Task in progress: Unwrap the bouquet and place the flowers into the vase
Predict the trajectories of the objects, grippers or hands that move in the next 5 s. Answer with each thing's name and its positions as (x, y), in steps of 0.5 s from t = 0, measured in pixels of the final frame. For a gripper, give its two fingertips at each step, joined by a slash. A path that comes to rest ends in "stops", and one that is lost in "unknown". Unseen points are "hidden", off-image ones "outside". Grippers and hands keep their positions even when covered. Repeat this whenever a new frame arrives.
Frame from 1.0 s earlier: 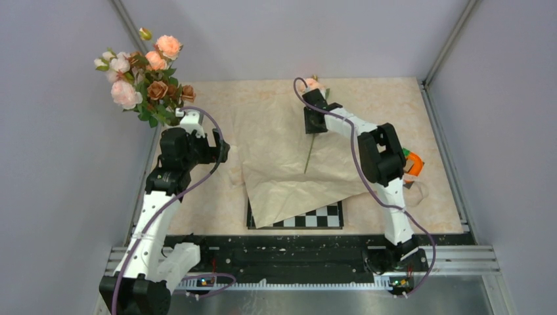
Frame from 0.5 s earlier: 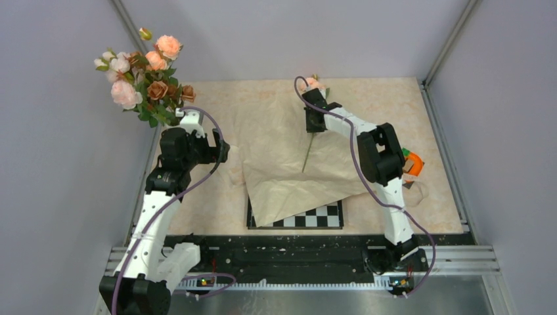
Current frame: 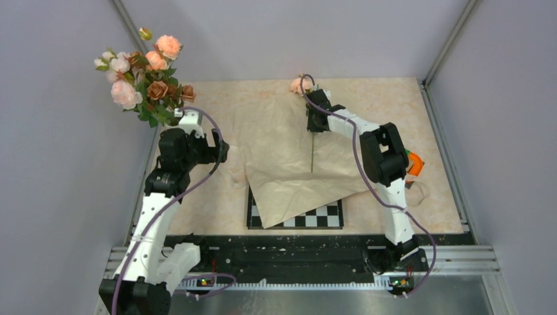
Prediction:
peach rose stem: (310, 116) (312, 120) (298, 112) (285, 104) (273, 100) (267, 110) (266, 112) (265, 108) (260, 100) (234, 88) (174, 68)
robot's left gripper: (203, 145)/(228, 146) (202, 144)/(227, 145) (209, 143)/(232, 143) (229, 132)/(246, 134) (258, 120)/(268, 124) (271, 115)/(279, 117) (273, 112)/(277, 113) (276, 113)/(276, 113) (272, 107)/(272, 107) (241, 100)/(241, 101) (187, 73)/(187, 73)
robot's right gripper: (312, 130)/(313, 130) (315, 133)/(316, 133) (313, 120)/(314, 120) (307, 108)/(307, 108) (290, 129)/(290, 129) (285, 142)/(286, 142) (285, 145)/(285, 145) (285, 146)/(286, 145) (288, 149)/(297, 139) (309, 146)/(325, 136) (338, 143)/(357, 138)

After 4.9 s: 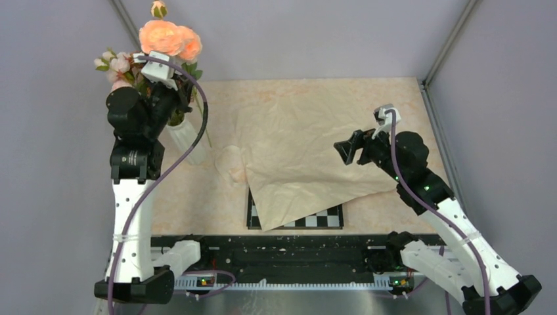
peach rose stem: (179, 68) (138, 66) (141, 77) (147, 88) (147, 97) (147, 104) (151, 106) (154, 108) (156, 110) (157, 114) (159, 119)
robot's left gripper: (192, 75)/(192, 75) (151, 60)/(151, 60) (155, 71)/(155, 71) (157, 88)/(157, 88) (155, 98)/(156, 98) (157, 106)/(158, 105) (162, 111)/(164, 111) (162, 116)/(169, 114) (157, 123)/(182, 119) (155, 127)/(184, 122) (161, 136)/(190, 131)
robot's right gripper: (336, 143)/(355, 137) (342, 144)/(361, 140) (343, 144)/(362, 139) (343, 144)/(362, 140) (343, 144)/(361, 140) (342, 146)/(360, 142) (340, 148)/(358, 143) (339, 148)/(357, 144) (339, 149)/(357, 144) (341, 148)/(359, 144) (344, 150)/(363, 147)

